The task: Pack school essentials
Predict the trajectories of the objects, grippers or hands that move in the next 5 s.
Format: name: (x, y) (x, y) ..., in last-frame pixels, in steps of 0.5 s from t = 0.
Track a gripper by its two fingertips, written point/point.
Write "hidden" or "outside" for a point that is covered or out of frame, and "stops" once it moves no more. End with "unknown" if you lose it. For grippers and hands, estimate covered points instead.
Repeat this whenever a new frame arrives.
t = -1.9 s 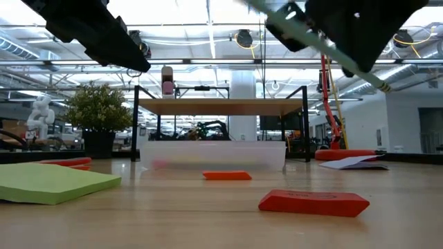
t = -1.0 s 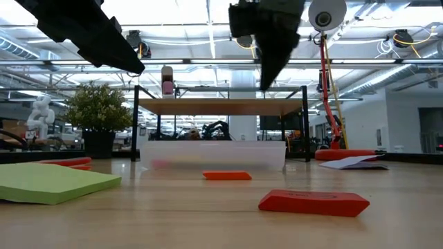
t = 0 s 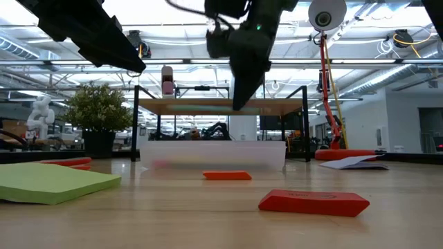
robot's left gripper: (144, 68)/(137, 57) (140, 66)/(132, 55) (137, 64)/(128, 52) (138, 60)/(130, 46) (131, 66)/(122, 53) (83, 82)/(70, 67) (50, 112)/(52, 106) (64, 122)/(57, 118) (75, 138)/(68, 139) (45, 149)/(43, 151) (55, 148)/(53, 150)
robot's right gripper: (242, 110)/(242, 110) (240, 131)/(240, 131) (248, 136)/(248, 136) (240, 138)/(240, 138) (258, 87)/(256, 89) (305, 55)/(297, 56) (320, 66)/(314, 72) (316, 61)/(309, 66) (323, 44)/(314, 48) (324, 47)/(315, 49) (327, 52)/(317, 54)

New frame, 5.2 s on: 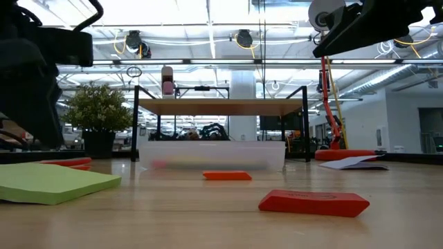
orange eraser: (72, 168) (72, 168) (72, 168) (72, 168) (71, 168) (96, 139) (147, 106) (177, 108) (180, 131) hidden hidden
robot's left gripper: (61, 145)/(57, 148) (68, 163)/(63, 171) (67, 177)/(63, 181) (69, 177)/(66, 179) (72, 171)/(70, 173) (95, 141)/(93, 140) (158, 98)/(158, 96) (182, 111)/(182, 111) (182, 145)/(180, 146) (184, 151)/(182, 154) (184, 150)/(181, 155)

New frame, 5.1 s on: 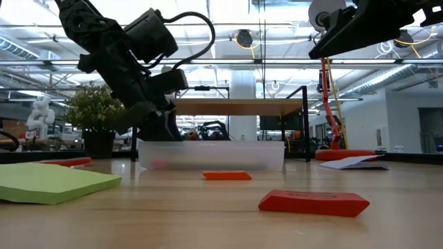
robot's left gripper: (185, 149)/(181, 155) (190, 97)/(188, 96) (180, 68)/(177, 62) (180, 68)/(177, 62) (180, 68)/(177, 62) (180, 68)/(177, 62) (180, 68)/(177, 62) (180, 68)/(177, 62) (180, 68)/(177, 62) (180, 68)/(177, 62) (182, 64)/(179, 56)
robot's right gripper: (322, 54)/(313, 56) (342, 64)/(332, 69) outside outside outside outside (351, 93)/(340, 99) (245, 92)/(245, 95) (253, 142)/(255, 143) (258, 148)/(260, 148) (252, 123)/(256, 125)

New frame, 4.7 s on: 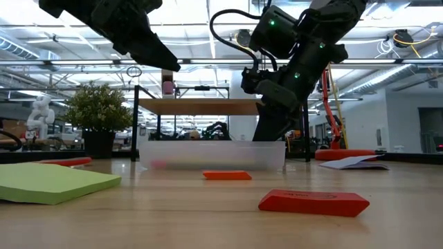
orange eraser: (227, 176) (227, 176) (227, 176) (227, 176) (227, 176) (229, 176) (231, 121) (227, 104) hidden hidden hidden
robot's left gripper: (180, 68)/(177, 62) (180, 59)/(177, 48) (196, 70)/(195, 59) (223, 135)/(224, 138) (219, 173)/(223, 180) (221, 175)/(223, 178) (227, 124)/(228, 123) (224, 97)/(224, 97) (212, 130)/(212, 132) (208, 148)/(208, 151) (206, 151)/(206, 153)
robot's right gripper: (257, 147)/(260, 148) (253, 83)/(255, 88) (290, 63)/(288, 67) (299, 53)/(295, 58) (300, 52)/(295, 57) (301, 52)/(296, 57) (302, 54)/(297, 59) (303, 56)/(298, 61) (308, 64)/(303, 69) stops

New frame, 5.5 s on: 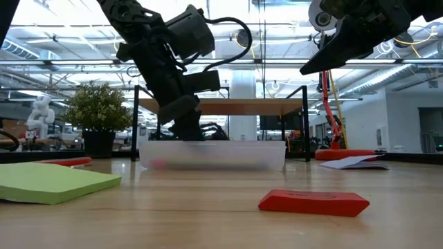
red eraser: (314, 203) (314, 203) (314, 203) (314, 203) (314, 203) (311, 199) (291, 124) (263, 122) (246, 140) hidden hidden
robot's left gripper: (206, 149)/(207, 153) (218, 86)/(217, 82) (238, 39)/(234, 10) (279, 113)/(289, 101) (284, 184)/(297, 199) (289, 195)/(295, 204) (280, 119)/(282, 118) (253, 99)/(255, 100) (243, 137)/(244, 139) (230, 146)/(232, 148) (225, 141)/(231, 147)
robot's right gripper: (309, 66)/(303, 70) (306, 62)/(302, 68) (310, 61)/(306, 69) (325, 49)/(319, 60) (329, 47)/(321, 58) (330, 47)/(321, 58) (330, 49)/(322, 59) (331, 49)/(322, 59) (336, 65)/(328, 73) stops

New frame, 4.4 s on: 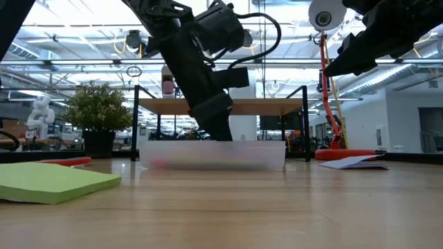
robot's left gripper: (231, 145)/(233, 148) (226, 144)/(230, 150) (231, 100)/(235, 100) (198, 68)/(198, 65) (169, 68)/(165, 65) (174, 69)/(170, 65) (174, 68)/(170, 64) (174, 69)/(170, 64) (166, 76)/(160, 73) (148, 89)/(142, 89) (126, 83)/(120, 85)
robot's right gripper: (336, 63)/(327, 72) (336, 63)/(327, 72) (336, 63)/(327, 72) (382, 70)/(368, 84) outside outside outside outside outside outside outside

